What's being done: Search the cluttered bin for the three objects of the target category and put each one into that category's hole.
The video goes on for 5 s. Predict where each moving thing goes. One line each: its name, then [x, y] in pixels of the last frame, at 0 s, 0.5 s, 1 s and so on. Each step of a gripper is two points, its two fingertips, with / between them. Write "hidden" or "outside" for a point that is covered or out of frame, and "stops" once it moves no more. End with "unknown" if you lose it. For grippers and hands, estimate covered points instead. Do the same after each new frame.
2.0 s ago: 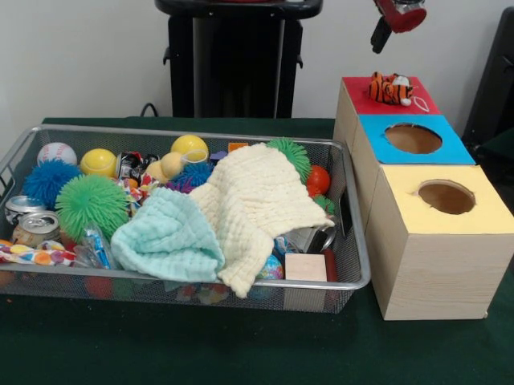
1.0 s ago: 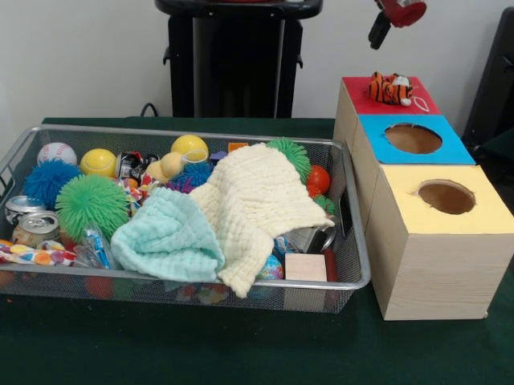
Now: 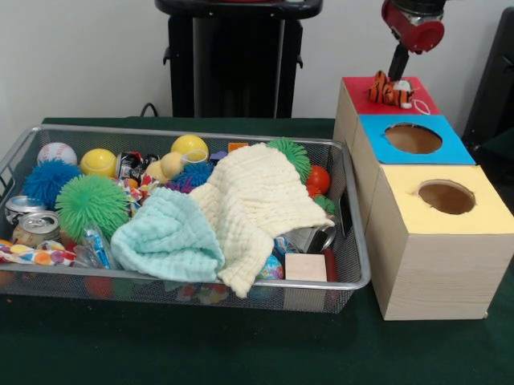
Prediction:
gripper: [390, 77]/[390, 77] [385, 90]/[385, 90] [385, 94]/[385, 94] [370, 131]/[370, 131] [373, 128]/[373, 128] [390, 66]/[390, 66] [361, 54]/[361, 54] [292, 89]/[292, 89] [233, 109]/[233, 109] [161, 117]/[161, 117] [142, 135]/[142, 135]

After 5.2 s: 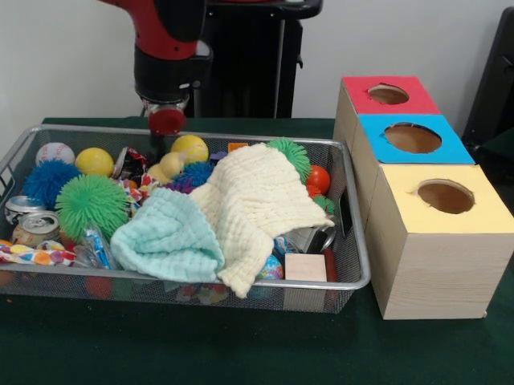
pale yellow plush animal: [166, 169] [173, 176] [178, 175] [175, 172] [173, 172] [173, 172] [173, 173] [172, 179] [172, 184] [176, 178] [183, 167]
smooth yellow ball: [190, 152] [190, 152] [194, 153] [187, 159] [170, 164] [170, 164] [170, 163] [174, 166] [178, 170] [181, 166] [185, 158]
gripper: [154, 155]/[152, 149] [168, 175]/[162, 159] [179, 173]/[171, 158] [175, 156]/[166, 141] [160, 151]/[152, 136] [160, 159]/[153, 144] [164, 167]/[157, 153] [163, 183]/[157, 169] [161, 200]/[156, 186] [166, 193]/[160, 179] [176, 167]/[169, 151]

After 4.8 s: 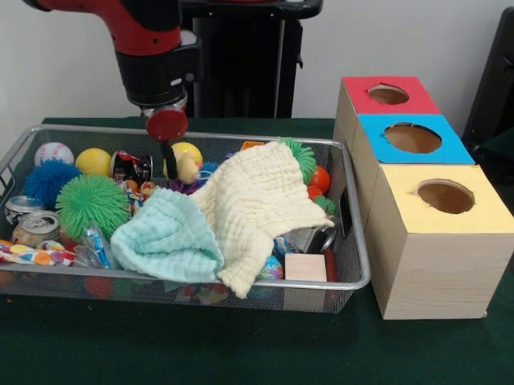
pale yellow plush animal: [181, 168] [187, 168] [194, 175] [194, 172] [172, 176] [168, 176] [168, 176] [168, 176] [168, 176] [168, 176] [167, 184]
smooth yellow ball: [185, 159] [183, 159] [170, 170] stops
gripper: [170, 176]/[164, 161] [186, 167]/[179, 151] [195, 163]/[195, 163] [192, 157]/[192, 157] [205, 98]/[205, 98] [202, 57]/[202, 57] [177, 117]/[177, 117] [185, 155]/[171, 143] [189, 157]/[175, 144] [178, 174]/[166, 160] [168, 193]/[157, 177]

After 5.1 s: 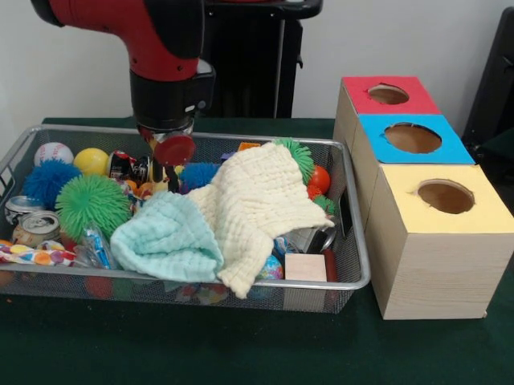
gripper: [166, 197]/[155, 181] [159, 198]/[149, 182] [148, 166]/[139, 149] [145, 155]/[138, 137] [181, 157]/[172, 141] [209, 189]/[194, 175] [208, 205]/[192, 191] [187, 189]/[173, 175] [153, 162]/[144, 148] [174, 164]/[164, 150] [208, 163]/[196, 150]

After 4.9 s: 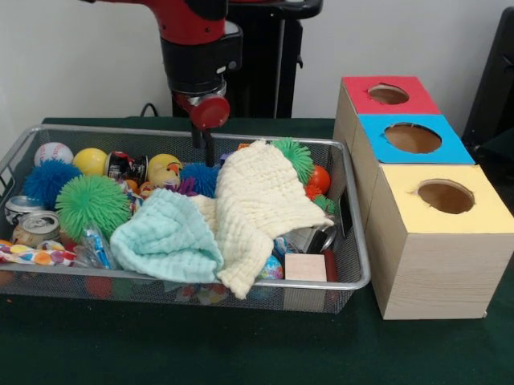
gripper: [206, 161]/[195, 148] [208, 172]/[194, 160] [205, 175]/[191, 163] [207, 153]/[195, 140] [205, 171]/[192, 158] [201, 186]/[188, 173] [186, 178]/[174, 165] [181, 164]/[170, 151] [186, 165]/[174, 152] [192, 164]/[179, 152] [184, 155]/[171, 142]

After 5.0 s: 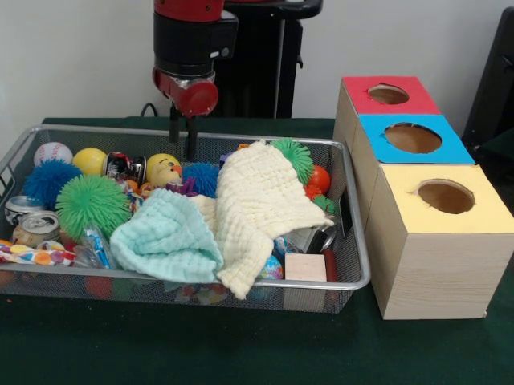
gripper: [184, 155]/[171, 142] [170, 163]/[157, 150] [159, 180]/[148, 166] [151, 169]/[141, 155] [145, 161]/[137, 147] [147, 166]/[142, 150] [151, 171]/[148, 155] [147, 195]/[146, 180] [155, 199]/[154, 184] [160, 185]/[159, 170] [156, 180]/[155, 166]

